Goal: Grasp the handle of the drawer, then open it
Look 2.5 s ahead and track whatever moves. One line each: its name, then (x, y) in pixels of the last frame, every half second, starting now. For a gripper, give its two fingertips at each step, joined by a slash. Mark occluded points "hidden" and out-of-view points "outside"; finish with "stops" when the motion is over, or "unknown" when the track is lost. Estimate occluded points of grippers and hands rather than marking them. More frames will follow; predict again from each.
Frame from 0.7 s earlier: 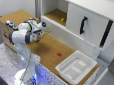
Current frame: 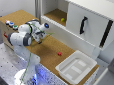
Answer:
wooden drawer with black handle: (29, 33) (30, 33) (31, 34) (32, 35) (33, 36) (34, 37)
gripper: (38, 34)/(37, 33) (38, 35)/(37, 33) (40, 36)/(39, 34) (41, 37)/(40, 35) (42, 38)/(41, 36) (43, 39)/(42, 37)

